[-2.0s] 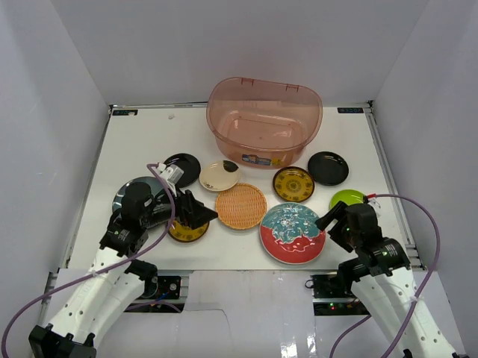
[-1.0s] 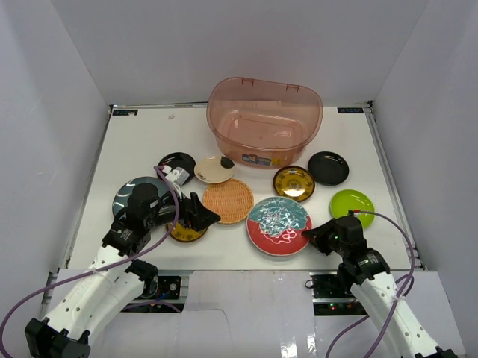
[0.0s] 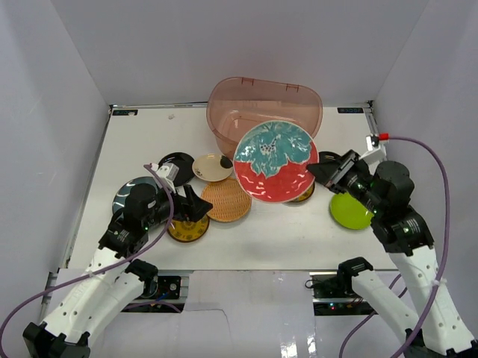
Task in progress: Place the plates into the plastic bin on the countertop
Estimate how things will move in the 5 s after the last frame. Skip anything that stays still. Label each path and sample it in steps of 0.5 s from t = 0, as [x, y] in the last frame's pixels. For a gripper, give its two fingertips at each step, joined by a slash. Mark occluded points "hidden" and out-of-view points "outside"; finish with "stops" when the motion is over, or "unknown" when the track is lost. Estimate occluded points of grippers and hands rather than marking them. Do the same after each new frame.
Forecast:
red and teal floral plate: [276, 161] [261, 120] [263, 130] [262, 135] stops
large blue-grey plate: [142, 202] [142, 202] [142, 202] [143, 203] [143, 203] [142, 200] [142, 188] [154, 167] [200, 151] [222, 139] [261, 101]
robot's left gripper: [193, 201]/[212, 204] [188, 202]/[207, 197] [157, 208]/[171, 191] [145, 231]/[151, 209] [148, 237]/[152, 217] [145, 226]/[145, 220] [124, 206]/[125, 203] [141, 178]/[142, 177] [174, 157]/[175, 156] [183, 158]/[188, 152] [165, 169]/[176, 158]
robot's right gripper: [308, 164]/[308, 165] [286, 111]/[287, 111] [279, 127]/[283, 129] [268, 115]/[285, 122] [263, 115]/[279, 121] [255, 122]/[271, 125] [236, 162]/[252, 162] [221, 170]/[234, 169] [226, 158]/[236, 160] [244, 152]/[244, 152] [281, 108]/[282, 109]

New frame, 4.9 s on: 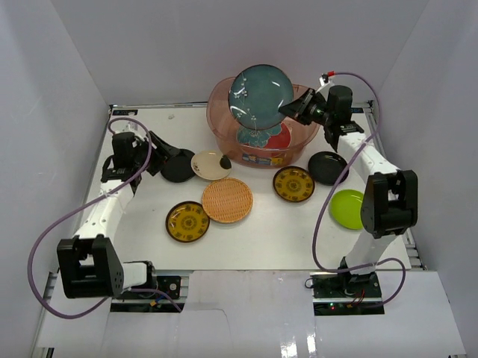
large blue-grey plate: [261, 97] [264, 122] [269, 131] stops
small black plate: [178, 166] [178, 166] [178, 166] [178, 164] [176, 161] [179, 146] [231, 121] [248, 128] [262, 134] stops
orange woven plate: [227, 200] [227, 200] [227, 200] [227, 200] [227, 200] [226, 200] [239, 199] [259, 167] [277, 136] [276, 128] [267, 133]
robot's left gripper: [167, 161]/[178, 150] [157, 184]/[167, 171] [162, 180]/[169, 171] [163, 174]/[164, 173] [159, 173]/[159, 172] [148, 159]/[149, 158] [223, 118]/[223, 117] [248, 127]/[248, 127] [241, 109]/[259, 105] [174, 156]/[191, 145] [181, 182]/[194, 171]
robot's right gripper: [279, 109]/[280, 110] [282, 135]/[283, 136] [273, 128]/[291, 135] [270, 129]/[291, 132] [254, 200]/[270, 201] [242, 205]/[248, 207] [260, 204]/[260, 204] [275, 199]/[275, 199] [298, 143]/[298, 143] [289, 122]/[290, 122] [275, 124]/[290, 132]

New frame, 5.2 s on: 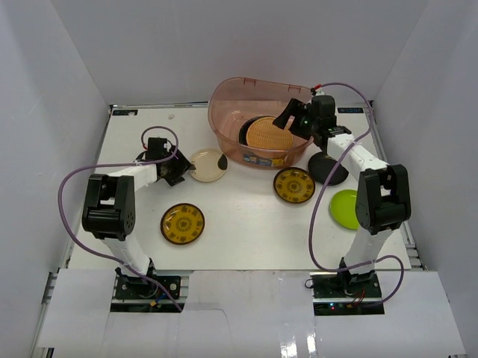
cream plate with dark patch: [208, 165] [204, 161] [195, 149] [221, 114] [264, 108] [264, 128] stops
yellow patterned plate: [183, 224] [183, 224] [186, 224] [211, 218] [261, 186] [282, 146] [279, 111] [269, 132] stops
yellow patterned plate: [294, 185] [294, 185] [294, 185] [294, 185] [294, 185] [294, 185] [294, 185] [294, 185] [294, 185] [291, 189] [281, 199]
robot's left gripper: [184, 178]/[194, 168] [191, 165]/[191, 165] [171, 155]/[171, 155] [205, 116]/[205, 116] [247, 108]/[247, 108] [240, 114]/[254, 108] [217, 157]/[228, 153] [245, 201]/[259, 198] [272, 200]/[285, 198] [281, 192]/[282, 192] [267, 201]/[268, 201]
robot's right gripper: [275, 122]/[291, 129] [229, 198]/[244, 194] [194, 223]/[199, 222] [232, 211]/[232, 211] [285, 193]/[285, 192] [307, 157]/[307, 157] [299, 114]/[299, 114] [281, 124]/[291, 128] [331, 128]/[331, 128] [350, 165]/[358, 173] [344, 174]/[348, 178]

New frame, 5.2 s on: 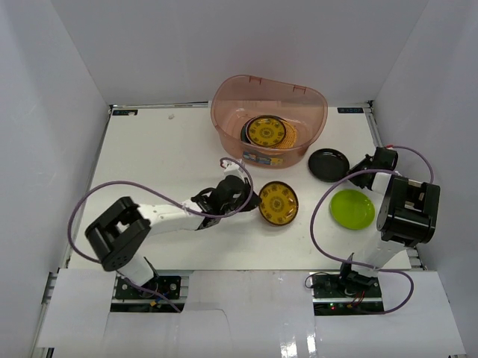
pink translucent plastic bin: [268, 121] [268, 121] [268, 121] [268, 121] [260, 126] [256, 128] stops
large blue-grey plate: [268, 133] hidden hidden [268, 133] hidden [258, 140] stops
yellow patterned plate: [278, 203] [284, 131] [273, 130] [267, 131] [263, 136] [258, 138] stops
small black plate: [329, 165] [343, 134] [318, 110] [282, 120] [267, 133] [257, 136] stops
lime green plate: [352, 209] [352, 209] [352, 209] [352, 209] [352, 209] [352, 209] [352, 209] [348, 208] [320, 172] [264, 117] [256, 137]
robot's left gripper: [259, 199]/[260, 199] [259, 113]/[260, 113] [253, 132]/[255, 132] [246, 126]/[252, 125] [235, 131]/[249, 128] [260, 166]/[276, 166] [319, 201]/[335, 205] [333, 203]/[333, 203] [321, 167]/[321, 167] [233, 117]/[233, 117] [230, 135]/[245, 130]
robot's right gripper: [346, 174]/[346, 174] [368, 144]/[368, 144] [337, 114]/[337, 114] [301, 122]/[301, 122] [286, 125]/[291, 127] [291, 102]/[302, 105] [333, 101]/[336, 101] [308, 142]/[312, 141] [315, 136]/[319, 133] [297, 143]/[299, 142] [264, 160]/[267, 159]

